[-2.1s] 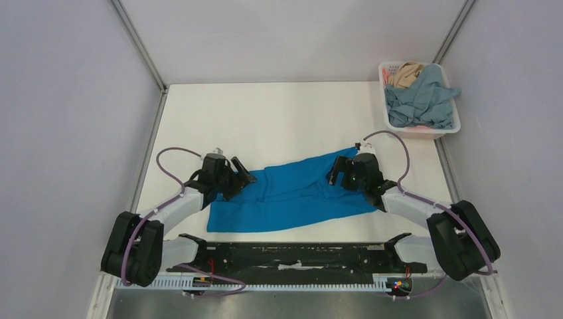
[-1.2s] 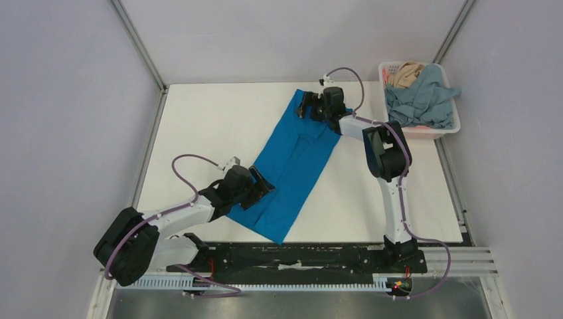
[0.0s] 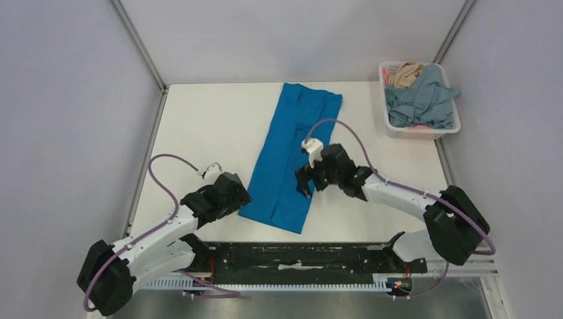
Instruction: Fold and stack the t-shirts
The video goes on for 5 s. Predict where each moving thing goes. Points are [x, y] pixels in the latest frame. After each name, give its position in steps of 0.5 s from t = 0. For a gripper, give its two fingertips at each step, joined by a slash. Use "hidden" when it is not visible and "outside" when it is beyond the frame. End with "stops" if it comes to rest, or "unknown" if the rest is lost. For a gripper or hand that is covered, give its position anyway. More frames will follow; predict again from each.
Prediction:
bright blue t-shirt: [292, 157] [293, 158] [293, 162] [293, 164] [296, 162] [300, 150] [300, 144] stops
robot's left gripper: [231, 207]/[249, 197] [250, 209]/[250, 209] [250, 215]/[250, 215] [251, 218]/[251, 218] [258, 207]/[258, 207] [272, 164]/[272, 164] [276, 143]/[276, 143] [270, 140]/[282, 131] [254, 148]/[269, 138] [249, 184]/[265, 175] [252, 184]/[267, 175]
robot's right gripper: [297, 186]/[314, 172] [292, 214]/[307, 195] [296, 241]/[303, 223] [300, 238]/[301, 237] [303, 220]/[303, 219] [321, 175]/[321, 175] [323, 154]/[324, 154] [320, 149]/[334, 144] [301, 163]/[320, 151] [292, 158]/[309, 149] [305, 136]/[324, 129]

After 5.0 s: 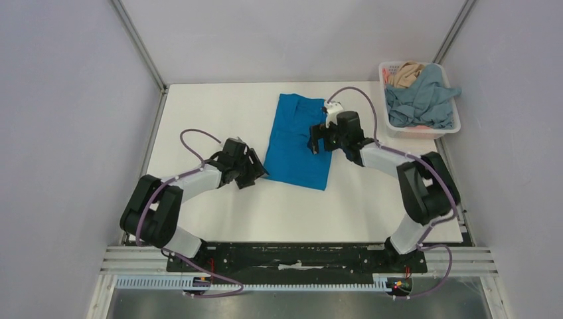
bright blue t-shirt: [301, 141] [302, 141] [303, 140] [301, 149] [294, 171] [292, 176] [294, 161] [296, 158] stops
robot's left gripper: [256, 182]/[268, 174] [267, 176]/[267, 176] [268, 175]/[268, 175] [265, 180]/[265, 180] [254, 219]/[254, 219] [249, 207]/[249, 207] [254, 164]/[254, 164] [262, 137]/[262, 137] [271, 128]/[274, 126] [262, 122]/[276, 113] [262, 133]/[278, 129]
robot's right gripper: [309, 144]/[328, 137] [317, 173]/[336, 168] [313, 188]/[329, 181] [317, 189]/[319, 188] [312, 229]/[313, 228] [307, 220]/[308, 220] [316, 179]/[317, 178] [322, 158]/[323, 157] [325, 151]/[329, 151] [320, 147]/[339, 145] [309, 145]/[326, 141]

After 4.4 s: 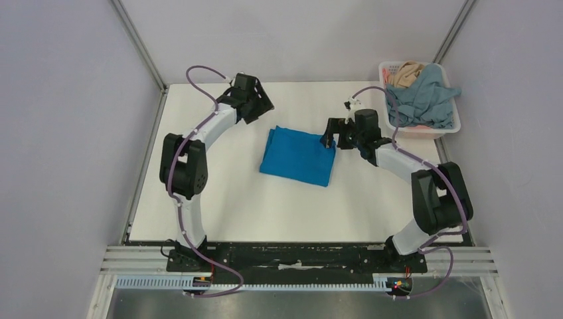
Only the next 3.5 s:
bright blue t-shirt: [298, 156] [299, 156] [300, 155] [293, 154] [251, 136] [220, 121] [198, 114] [195, 113]
robot's left gripper: [260, 117]/[274, 108] [263, 131]/[279, 126] [267, 144]/[280, 142] [275, 145]/[275, 145] [225, 120]/[225, 120] [194, 111]/[194, 111] [175, 97]/[175, 97] [173, 92]/[192, 89]
robot's right gripper: [321, 140]/[342, 139] [309, 151]/[325, 146] [311, 146]/[327, 142] [325, 152]/[344, 147] [344, 154]/[368, 150] [340, 160]/[362, 154] [342, 160]/[365, 155] [348, 156]/[373, 154]

